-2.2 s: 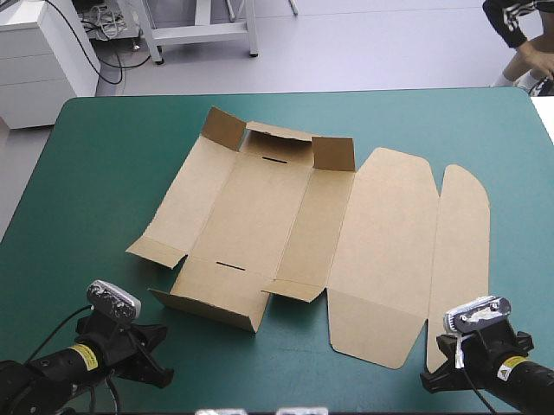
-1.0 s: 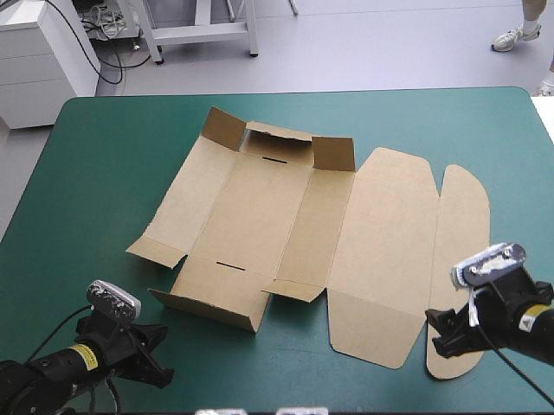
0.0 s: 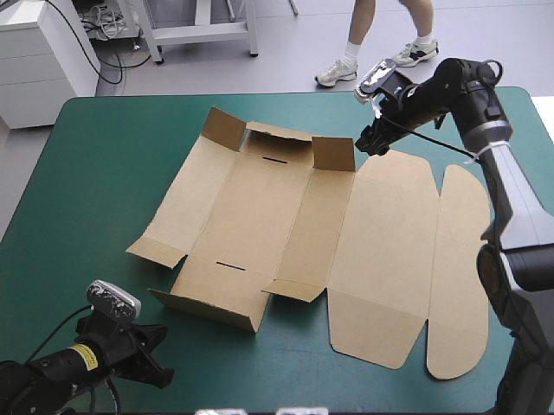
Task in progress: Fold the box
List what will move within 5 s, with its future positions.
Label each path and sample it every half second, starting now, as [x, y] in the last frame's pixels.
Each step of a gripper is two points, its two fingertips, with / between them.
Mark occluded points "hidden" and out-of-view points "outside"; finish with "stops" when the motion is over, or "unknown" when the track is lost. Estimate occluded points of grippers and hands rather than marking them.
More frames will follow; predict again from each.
brown cardboard box: [327, 238] [327, 238] [327, 238] [327, 238] [313, 241] [299, 244] [293, 254] [291, 264] stops
left gripper: [166, 329]/[166, 332] [166, 329]/[166, 332] [166, 329]/[166, 332] [166, 329]/[166, 332] [165, 319]/[165, 323] [163, 309]/[163, 313] [163, 305]/[163, 310] [163, 303]/[163, 308] [164, 303]/[164, 308] stops
right gripper: [364, 141]/[389, 125] [352, 149]/[368, 136] [340, 157]/[348, 147] [329, 163]/[331, 158] [314, 161]/[315, 157] [299, 159]/[299, 155] [290, 168]/[290, 163] [282, 180]/[283, 170] [278, 173]/[285, 151] [281, 150]/[295, 128] [399, 116]/[405, 98]

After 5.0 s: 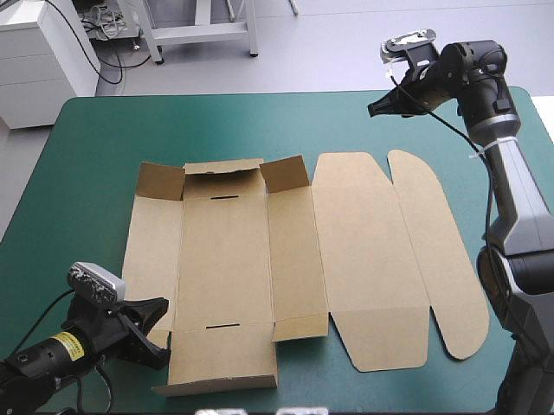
left gripper: [167, 300]/[167, 304] [169, 292]/[169, 296] [171, 285]/[172, 290] [173, 255]/[174, 259] [172, 226]/[174, 230] [143, 234]/[144, 240] [113, 243]/[113, 250] [127, 286]/[114, 297] [146, 293]/[131, 306] [172, 295]/[155, 310] [165, 296]/[160, 301]
right gripper: [402, 115]/[408, 98] [433, 173]/[438, 154] [459, 251]/[465, 230] [459, 282]/[464, 261] [460, 312]/[462, 291] stops

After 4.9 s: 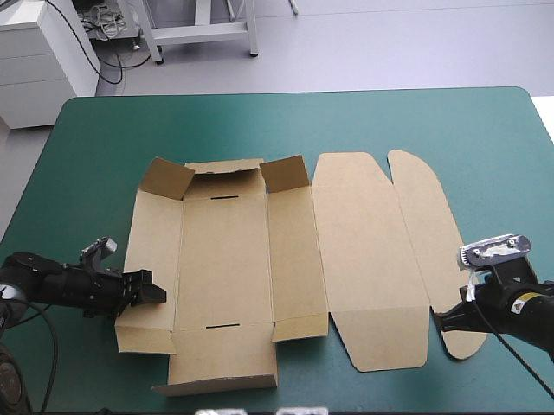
brown cardboard box: [294, 265] [293, 263] [281, 244] [305, 257] [328, 269] [350, 281] [332, 288] stops
left gripper: [166, 297]/[161, 302] [162, 290]/[158, 294] [163, 214]/[159, 217] [203, 207]/[200, 208] [243, 200]/[240, 198] [281, 195]/[280, 190] [280, 212]/[280, 207] stops
right gripper: [460, 309]/[462, 288] [460, 308]/[463, 287] [469, 290]/[471, 265] [477, 288]/[481, 262] [486, 286]/[491, 259] [494, 284]/[500, 256] [492, 277]/[497, 248] [476, 242]/[479, 211] [453, 176]/[453, 145] [421, 151]/[421, 123] [420, 169]/[420, 141]

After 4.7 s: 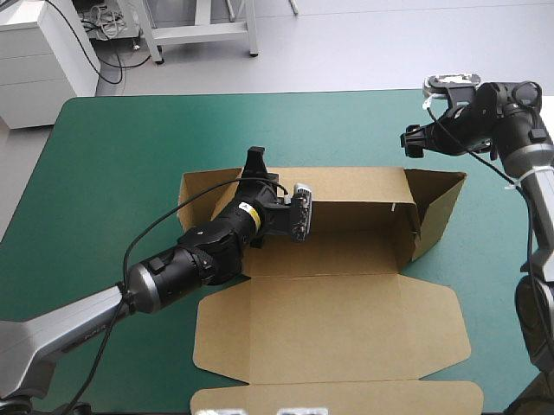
brown cardboard box: [331, 286] [331, 287] [327, 288] [325, 288] [328, 287] [325, 288] [321, 289] [320, 289] [318, 292] stops
left gripper: [281, 212]/[281, 207] [281, 212]/[281, 207] [281, 212]/[281, 207] [281, 212]/[281, 207] [281, 212]/[281, 207] [281, 212]/[281, 207] [281, 212]/[281, 207] [280, 220]/[280, 202] [297, 253]/[299, 212] [315, 272]/[318, 233] [234, 183]/[234, 176]
right gripper: [408, 155]/[409, 128] [426, 177]/[427, 149] [429, 220]/[430, 189] [425, 252]/[422, 221] [418, 261]/[415, 231] [389, 260]/[373, 237] [394, 249]/[384, 228] [395, 234]/[396, 227] [388, 227]/[393, 225] [383, 224]/[389, 222] [383, 224]/[389, 222]

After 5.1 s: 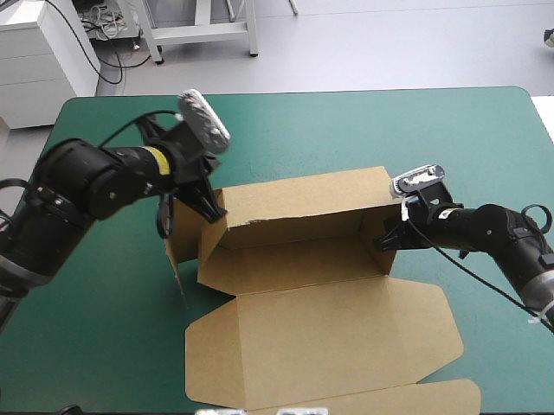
brown cardboard box: [315, 296] [318, 294] [322, 287] [335, 280] [329, 273] [329, 273] [329, 273] [329, 273] [338, 277] [351, 272] [358, 248]
left gripper: [216, 166]/[216, 162] [123, 177]/[123, 172] [111, 189]/[111, 184] [105, 196]/[105, 191] [105, 196]/[105, 191] [105, 196]/[105, 191] [105, 196]/[105, 191] [105, 196]/[105, 191] [105, 196]/[105, 191] [105, 202]/[105, 197] [109, 215]/[109, 211]
right gripper: [383, 224]/[389, 222] [387, 223]/[393, 221] [391, 208]/[397, 206] [383, 183]/[389, 181] [369, 176]/[381, 175] [371, 162]/[388, 158] [368, 175]/[389, 170] [366, 185]/[390, 179] [370, 186]/[387, 181] [384, 170]/[391, 167] [411, 141]/[418, 138]

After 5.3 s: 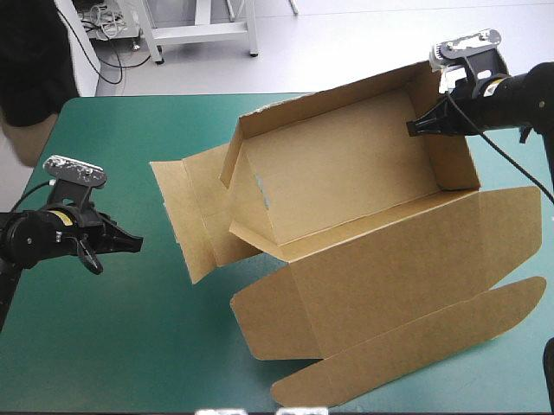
brown cardboard box: [360, 228] [357, 227] [348, 227] [337, 221] [334, 219] [336, 219] [337, 216] [339, 213] [335, 215] [330, 217] [327, 218]
left gripper: [116, 227]/[116, 222] [154, 233]/[153, 229] [188, 215]/[187, 210] [203, 194]/[202, 190] [216, 182]/[212, 178] [227, 175]/[223, 168] [240, 162]/[235, 156] [259, 148]/[245, 152] [253, 150]/[242, 152] [247, 152]/[239, 153] [243, 153]/[236, 154]
right gripper: [435, 121]/[442, 118] [436, 121]/[443, 118] [431, 120]/[438, 117] [412, 118]/[419, 116] [396, 117]/[402, 114] [385, 116]/[392, 113] [387, 114]/[394, 112] [390, 112]/[397, 109] [390, 115]/[397, 113] [390, 119]/[397, 117] [390, 122]/[396, 120]

